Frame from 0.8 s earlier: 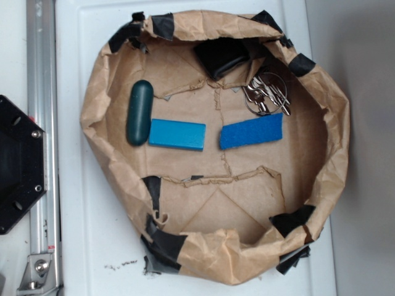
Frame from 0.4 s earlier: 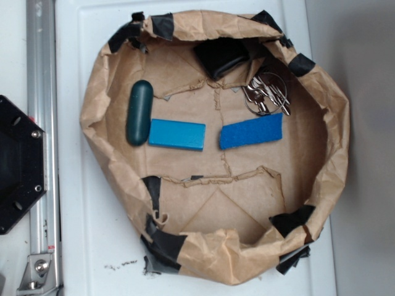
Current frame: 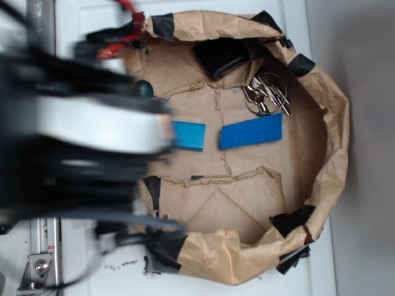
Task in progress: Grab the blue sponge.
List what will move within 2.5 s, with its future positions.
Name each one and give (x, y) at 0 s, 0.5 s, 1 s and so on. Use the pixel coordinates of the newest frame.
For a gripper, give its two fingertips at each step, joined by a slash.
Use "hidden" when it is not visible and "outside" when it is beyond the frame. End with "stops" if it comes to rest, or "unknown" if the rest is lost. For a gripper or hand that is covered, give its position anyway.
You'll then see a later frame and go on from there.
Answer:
black robot gripper: (111, 96)/(111, 182) (188, 96)/(191, 168) (239, 100)/(244, 157) (248, 112)/(254, 153) (248, 121)/(251, 146) (242, 117)/(238, 151)

